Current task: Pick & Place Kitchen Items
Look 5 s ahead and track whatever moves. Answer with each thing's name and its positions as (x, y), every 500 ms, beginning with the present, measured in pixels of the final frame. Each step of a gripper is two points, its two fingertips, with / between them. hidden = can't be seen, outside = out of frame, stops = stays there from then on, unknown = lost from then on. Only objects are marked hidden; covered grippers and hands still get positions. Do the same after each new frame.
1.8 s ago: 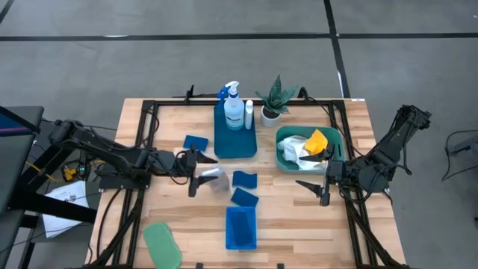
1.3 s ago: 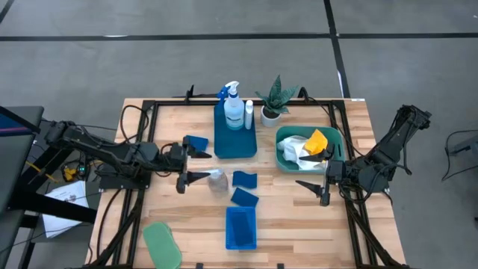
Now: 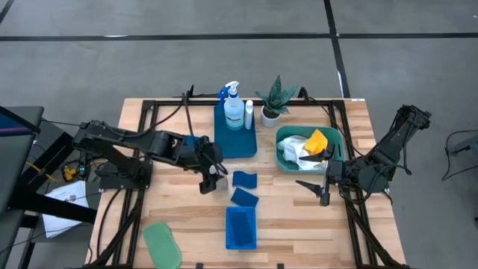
clear spray bottle: (217, 182) (217, 182) (217, 182) (217, 182) (217, 182) (221, 174) (225, 166) (228, 149) (229, 133) (228, 126) (226, 124)
robot's left gripper: (222, 161)/(224, 177) (219, 166)/(221, 178) (220, 170)/(220, 177) (220, 171)/(220, 176) (219, 170)/(219, 175) (218, 165)/(218, 171) (221, 158)/(221, 164) (227, 136)/(228, 142) (225, 116)/(227, 121) (229, 113)/(231, 117) (229, 110)/(231, 114)

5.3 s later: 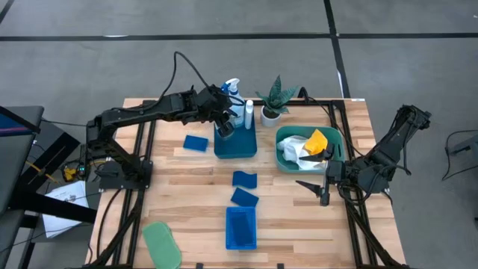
robot's left gripper: (228, 108)/(230, 112) (227, 106)/(229, 111) (224, 102)/(229, 111) (218, 100)/(224, 110) (202, 117)/(206, 129) (203, 154)/(204, 165) (201, 171)/(199, 184) (201, 173)/(199, 186) (202, 154)/(205, 166) (201, 139)/(207, 148) (201, 144)/(205, 153)
robot's right gripper: (296, 180)/(299, 159) (296, 180)/(299, 159) (296, 180)/(299, 159) (296, 180)/(299, 159) (296, 180)/(299, 159) (296, 180)/(299, 159) (292, 172)/(297, 152) (289, 173)/(294, 153) stops

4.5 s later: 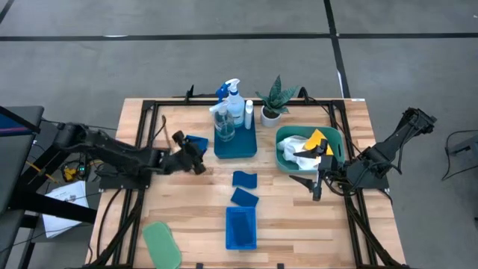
blue scouring pad: (196, 143) (196, 143) (196, 143) (196, 143) (196, 143) (197, 149) (198, 167) (206, 182) (214, 201) (236, 228) (239, 235)
robot's left gripper: (201, 139)/(207, 148) (201, 144)/(205, 153) (202, 143)/(207, 151) (202, 145)/(206, 151) (201, 149)/(202, 149) (200, 154)/(200, 154) (200, 172)/(200, 172) (204, 190)/(204, 190) (207, 210)/(207, 210) (230, 234)/(230, 234) (236, 245)/(236, 245)

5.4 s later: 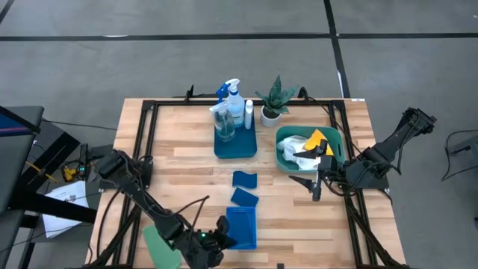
robot's left gripper: (236, 244)/(236, 244) (237, 244)/(237, 244) (236, 247)/(236, 247) (237, 244)/(237, 244) (237, 244)/(237, 244) (237, 244)/(237, 244) (237, 242)/(235, 245) (238, 240)/(234, 247) (229, 230)/(227, 236) (220, 205)/(220, 206) (223, 207)/(223, 208)

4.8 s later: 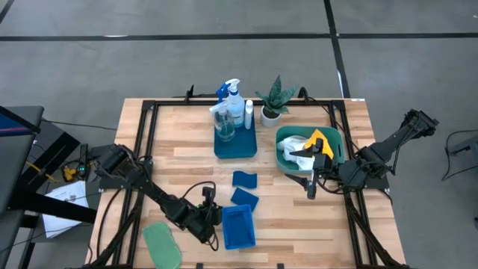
robot's left gripper: (222, 207)/(222, 207) (227, 209)/(227, 209) (221, 201)/(221, 201) (206, 205)/(206, 206) (193, 220)/(191, 228) (170, 225)/(170, 235) (158, 231)/(160, 240) (158, 233)/(161, 241) (159, 233)/(163, 240) (161, 228)/(162, 230) (164, 230)/(164, 230)

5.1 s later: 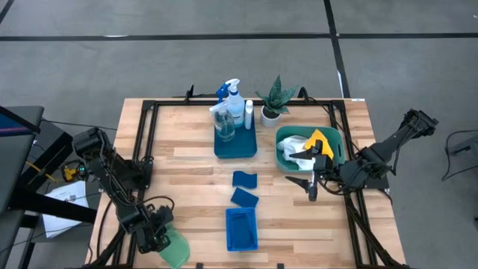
light green cleaning pad: (170, 245) (164, 248) (163, 239) (162, 235) (162, 234) (161, 233) (161, 235) (161, 238) (162, 243) (166, 246) (172, 243)
robot's left gripper: (163, 231)/(163, 231) (159, 235)/(159, 235) (163, 223)/(163, 223) (162, 219)/(162, 219) (164, 217)/(164, 217) (163, 219)/(163, 219) (164, 220)/(164, 220) (164, 224)/(164, 224) (163, 230)/(163, 230) (163, 234)/(163, 234) (168, 232)/(168, 232)
robot's right gripper: (285, 176)/(289, 156) (282, 166)/(288, 147) (283, 167)/(288, 148) (283, 167)/(288, 148) (282, 167)/(288, 149) (282, 167)/(288, 149) (281, 169)/(286, 150) (279, 170)/(285, 152) (280, 172)/(285, 153) (282, 178)/(286, 159) (285, 186)/(287, 165)

